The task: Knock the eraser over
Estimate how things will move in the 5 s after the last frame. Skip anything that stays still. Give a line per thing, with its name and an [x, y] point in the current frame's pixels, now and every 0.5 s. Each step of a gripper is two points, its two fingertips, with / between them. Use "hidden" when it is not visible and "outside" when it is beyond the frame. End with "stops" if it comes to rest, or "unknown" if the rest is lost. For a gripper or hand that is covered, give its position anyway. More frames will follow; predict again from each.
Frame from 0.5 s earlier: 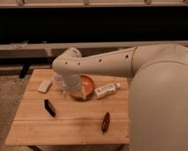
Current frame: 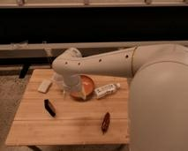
robot's right gripper: [66, 98]/[84, 96] [66, 98]/[84, 96] [66, 98]/[84, 96] [63, 100]/[81, 98] [58, 102]/[77, 99] [54, 105]/[73, 101] [51, 109]/[69, 104] [51, 108]/[69, 103] stops

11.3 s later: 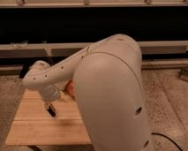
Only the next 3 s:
black and orange eraser: [50, 108] [50, 108] [50, 108] [50, 108] [46, 110] [41, 113] [40, 114]
robot's right gripper: [49, 107]/[66, 100] [51, 105]/[69, 99] [55, 104]/[72, 99] [57, 106]/[73, 102] [51, 107]/[67, 101] [42, 107]/[59, 101] [45, 106]/[61, 101]

